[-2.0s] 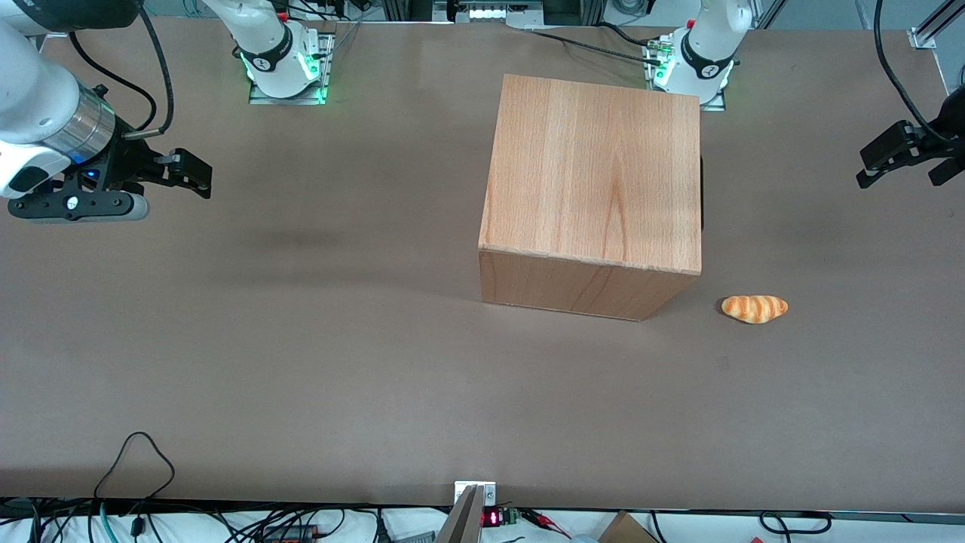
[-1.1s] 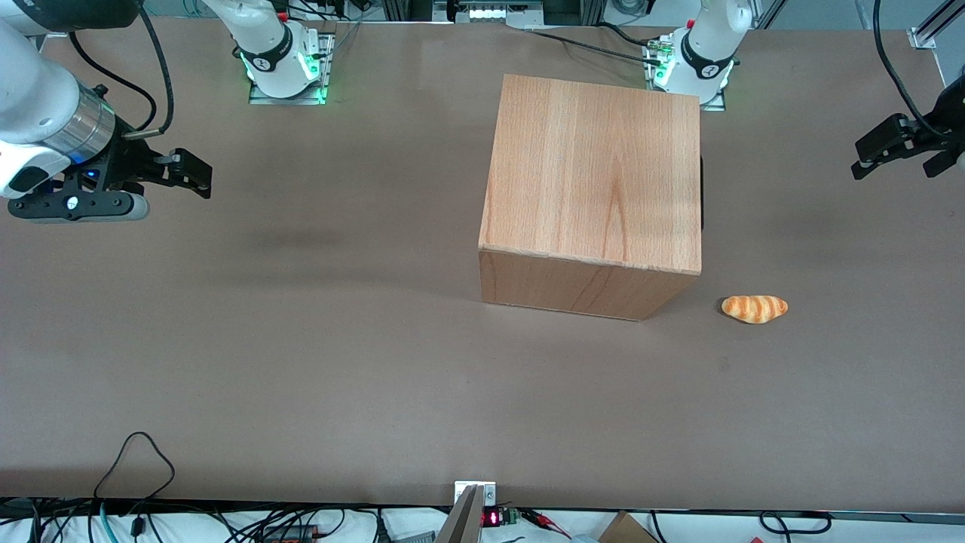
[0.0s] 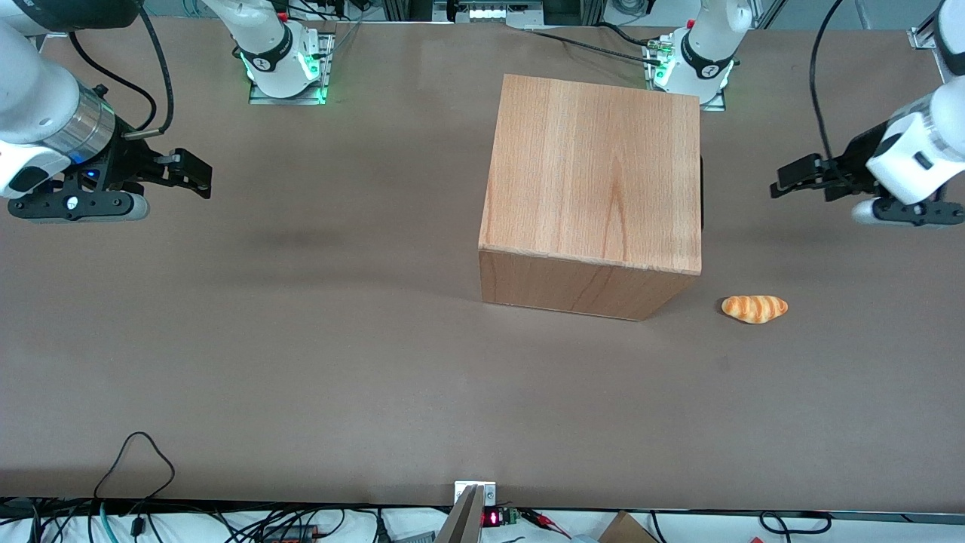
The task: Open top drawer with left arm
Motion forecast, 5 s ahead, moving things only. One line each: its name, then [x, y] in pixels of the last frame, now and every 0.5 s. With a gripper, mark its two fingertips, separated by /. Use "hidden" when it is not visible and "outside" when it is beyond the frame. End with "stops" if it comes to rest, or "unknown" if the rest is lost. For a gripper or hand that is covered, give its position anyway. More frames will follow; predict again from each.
wooden top drawer with black handle: [617, 202] [617, 202] [617, 202] [617, 202] [617, 202] [617, 202] [623, 203] [637, 204] [651, 205] [670, 206] [694, 208]
right gripper: [772, 195]/[826, 198] [737, 206]/[787, 209] [717, 208]/[764, 211] [703, 210]/[743, 213] [701, 210]/[729, 212] [698, 210]/[715, 211] [703, 210]/[713, 212] [716, 212]/[726, 213] [729, 213]/[739, 215] [749, 216]/[757, 218] [775, 219]/[783, 221]

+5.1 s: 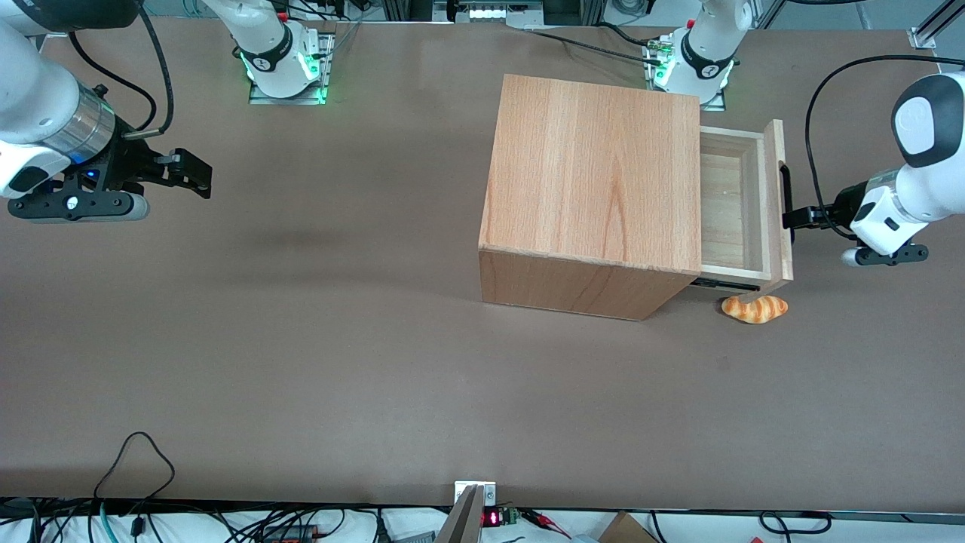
wooden top drawer with black handle: [701, 208] [718, 210] [733, 211] [751, 213] stops
right gripper: [783, 220]/[790, 222] [800, 223]/[807, 225] [816, 225]/[823, 226] [835, 227]/[843, 228] [845, 230]/[859, 233] [863, 238]/[911, 238] [881, 230]/[936, 231] [886, 219]/[947, 223] [868, 202]/[936, 208] [864, 192]/[938, 195] [862, 179]/[937, 180]

